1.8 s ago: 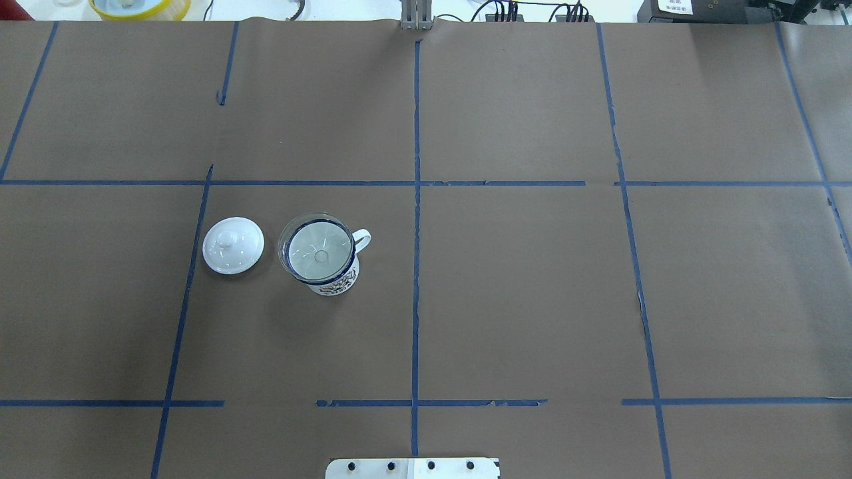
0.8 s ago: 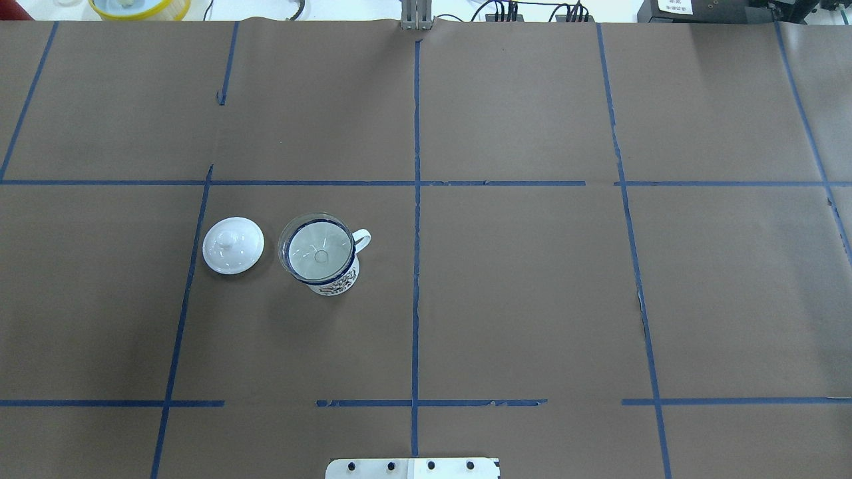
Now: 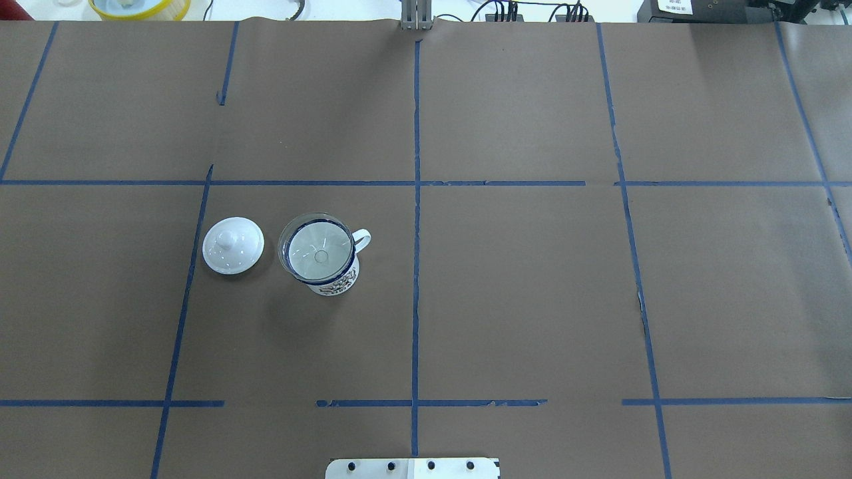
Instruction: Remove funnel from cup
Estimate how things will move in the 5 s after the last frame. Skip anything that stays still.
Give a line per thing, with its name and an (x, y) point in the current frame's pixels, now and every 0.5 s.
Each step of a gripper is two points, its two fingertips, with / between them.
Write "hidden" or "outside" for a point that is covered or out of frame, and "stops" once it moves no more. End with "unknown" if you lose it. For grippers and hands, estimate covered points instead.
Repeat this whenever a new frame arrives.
clear funnel: (317, 250) (317, 250) (317, 250) (317, 250) (317, 250) (317, 250) (321, 253) (310, 233) (285, 191) (261, 149) (259, 110)
robot's left gripper: outside (8, 95)/(69, 104) (154, 147)/(213, 156) (232, 211)/(286, 217) (259, 242)/(298, 245) (274, 254)/(299, 256) (288, 255)/(291, 256) (286, 251)/(289, 251) (254, 217)/(258, 218) (216, 158)/(219, 158) (228, 86)/(231, 86)

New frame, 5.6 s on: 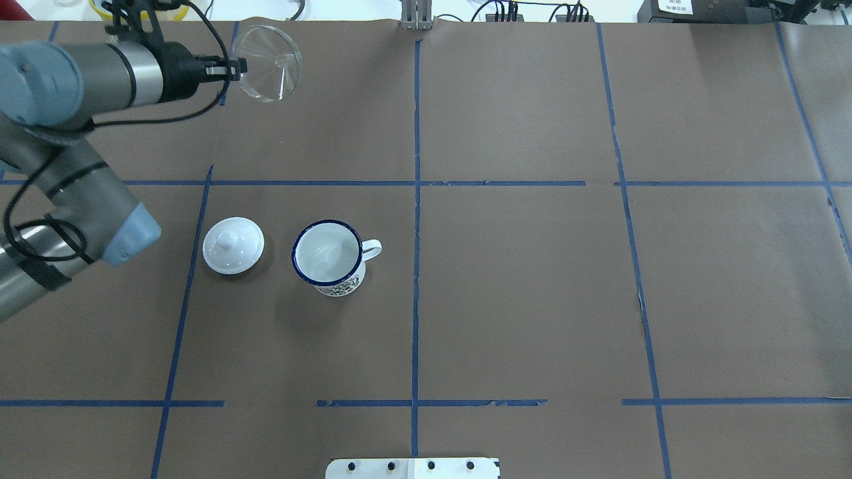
clear funnel: (266, 64) (274, 92) (282, 121) (283, 136) (281, 136) (280, 137) (279, 137) (278, 137) stops
robot's left gripper: (241, 65)/(244, 65) (268, 121)/(271, 121) (268, 139)/(271, 139) (258, 136)/(261, 136) (255, 137)/(259, 137) (238, 134)/(273, 132) (221, 137)/(261, 137) (186, 164)/(229, 165) (187, 190)/(237, 189) (192, 214)/(243, 216) (194, 227)/(243, 231)

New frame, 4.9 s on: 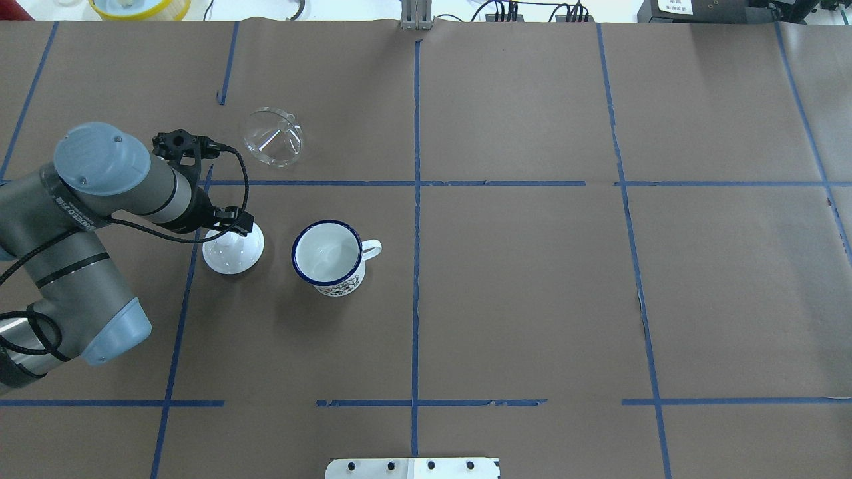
white lid: (233, 245) (233, 245) (233, 245) (233, 245) (235, 244) (244, 235) (256, 225) (280, 225) (318, 245) (324, 250) (325, 250)
robot's left gripper: (194, 226)/(243, 230) (199, 228)/(241, 232) (206, 230)/(239, 233) (212, 235)/(239, 237) (219, 234)/(237, 236) (216, 227)/(236, 228) (202, 200)/(226, 200) (263, 212)/(287, 210) (302, 230)/(325, 228) (310, 235)/(332, 232) (308, 236)/(329, 234)

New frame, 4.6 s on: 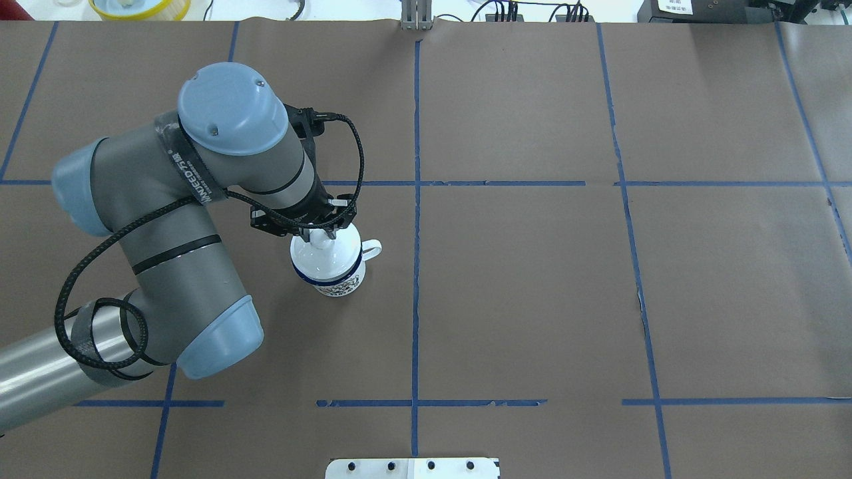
robot's left gripper: (309, 235)/(331, 233) (308, 236)/(329, 234) (308, 238)/(330, 236) (305, 239)/(331, 236) (289, 236)/(346, 230) (278, 215)/(337, 210) (201, 132)/(262, 138) (35, 80)/(97, 97) outside outside outside

